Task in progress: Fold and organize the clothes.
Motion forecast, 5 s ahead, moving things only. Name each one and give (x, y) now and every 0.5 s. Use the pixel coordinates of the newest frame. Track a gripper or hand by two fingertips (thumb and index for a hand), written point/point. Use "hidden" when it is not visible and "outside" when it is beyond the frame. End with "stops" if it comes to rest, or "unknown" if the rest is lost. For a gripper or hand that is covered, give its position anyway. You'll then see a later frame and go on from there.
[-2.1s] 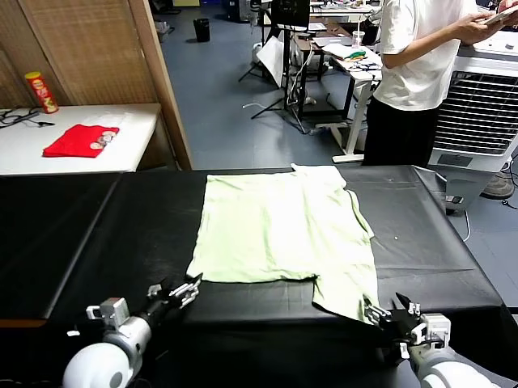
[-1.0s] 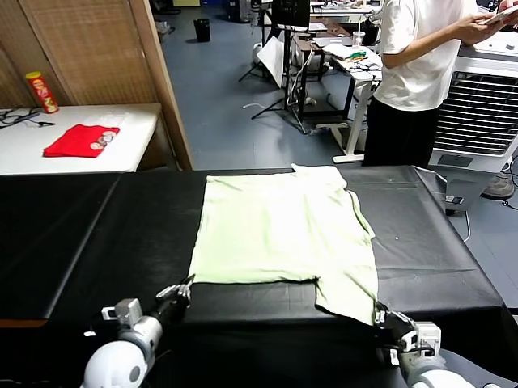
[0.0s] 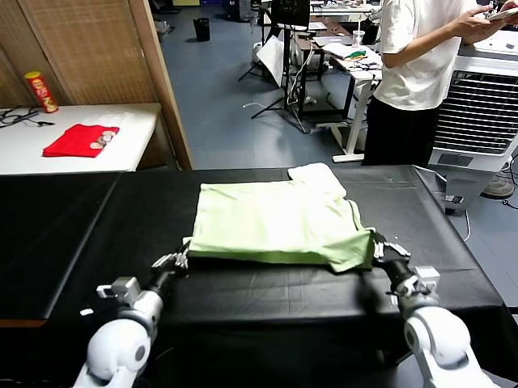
light green shirt: (279, 221) (278, 217) (278, 217) (277, 222) (277, 228) (272, 246) (270, 250) stops
human hand on the left: (492, 6)/(491, 22) (488, 15)/(495, 20) (488, 15)/(495, 21) (488, 16)/(495, 21) (488, 16)/(495, 21) (487, 14)/(494, 21) stops
human hand on the right: (501, 9)/(509, 18) (501, 11)/(509, 19) (500, 11)/(509, 19) (500, 11)/(509, 19) (499, 11)/(509, 19) (491, 11)/(499, 20) (486, 10)/(493, 20) (484, 9)/(492, 20) (483, 9)/(491, 20) (483, 8)/(491, 19) (487, 9)/(496, 18)
robot's left gripper: (186, 245)/(189, 245) (190, 234)/(192, 234) (177, 239)/(204, 238) (183, 254)/(203, 254) (192, 260)/(194, 260) (173, 284)/(176, 284) (155, 279)/(183, 283) (160, 266)/(190, 269) (165, 241)/(193, 241) (170, 215)/(196, 214) (176, 206)/(200, 204)
robot's right gripper: (366, 221)/(364, 221) (356, 218)/(349, 219) (376, 240)/(346, 246) (368, 250)/(356, 252) (367, 270)/(365, 270) (365, 294)/(362, 295) (380, 283)/(347, 287) (378, 249)/(346, 254) (375, 205)/(347, 209) (359, 186)/(333, 189) (343, 191)/(320, 193)

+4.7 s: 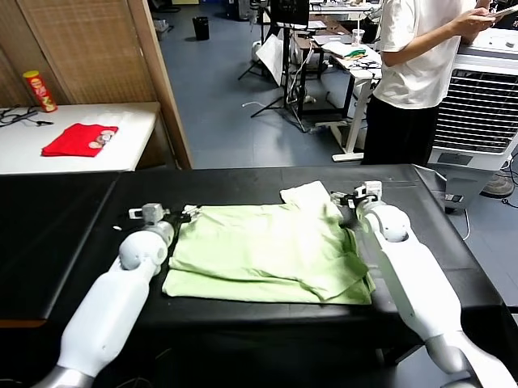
light green shirt: (270, 250) (270, 250) (268, 248) (265, 252) (265, 262) (265, 268) stops
human hand on the right: (482, 8)/(490, 19) (491, 9)/(499, 18) (498, 9)/(507, 17) stops
robot's left gripper: (174, 209)/(199, 208) (182, 207)/(196, 206) (187, 206)/(189, 206) (177, 203)/(179, 203) (170, 236)/(173, 236) (169, 258)/(171, 259) (154, 250)/(183, 254) (163, 245)/(190, 244) (176, 248)/(181, 248) (170, 242)/(181, 242) (156, 253)/(183, 251)
robot's right gripper: (354, 186)/(329, 188) (336, 193)/(319, 195) (326, 185)/(324, 185) (342, 201)/(339, 201) (343, 239)/(341, 239) (344, 250)/(339, 251) (369, 222)/(340, 226) (353, 222)/(327, 226) (342, 226)/(339, 226) (349, 224)/(333, 226) (358, 219)/(328, 223)

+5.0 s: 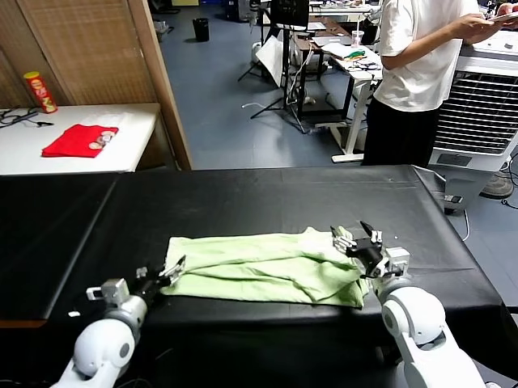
light green shirt: (265, 267) (230, 265) (196, 262) (188, 261) (208, 262) (213, 264) (213, 264) (214, 263) (213, 263) (212, 262) (200, 261)
robot's left gripper: (156, 253)/(183, 251) (170, 267)/(180, 266) (141, 257)/(145, 257) (108, 238)/(112, 239) (211, 246)/(214, 246) (234, 247)/(237, 247) (226, 245)/(247, 240) (172, 242)/(200, 240) (157, 250)/(183, 245) (170, 259)/(185, 247) (168, 252)/(170, 251)
robot's right gripper: (358, 219)/(328, 223) (354, 214)/(323, 219) (363, 212)/(331, 217) (365, 216)/(333, 221) (369, 220)/(336, 224) (365, 220)/(333, 225) (335, 222)/(305, 229) (271, 233)/(245, 248) (274, 226)/(247, 240) (283, 216)/(254, 227) (294, 222)/(264, 233)

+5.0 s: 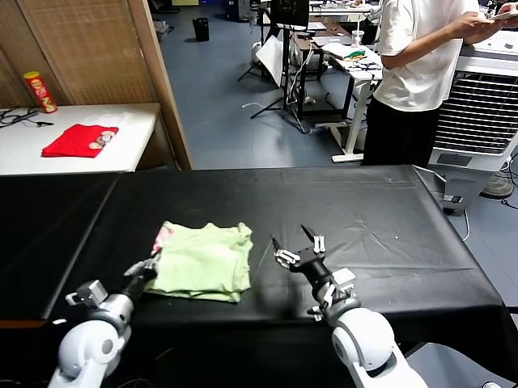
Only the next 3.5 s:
light green shirt: (200, 261) (155, 250) (132, 245) (184, 261) (189, 265) (191, 262) (197, 259) (203, 255)
robot's left gripper: (168, 252)/(170, 251) (96, 234)/(100, 234) (104, 214)/(108, 214) (214, 252)/(225, 254) (207, 240)/(238, 248) (186, 244)/(219, 250) (165, 251)/(198, 255) (151, 265)/(185, 267)
robot's right gripper: (294, 222)/(264, 233) (312, 228)/(281, 239) (313, 233)/(282, 244) (306, 239)/(277, 249) (270, 257)/(243, 262) (240, 249)/(232, 250) (256, 213)/(247, 223) (319, 238)/(289, 251)

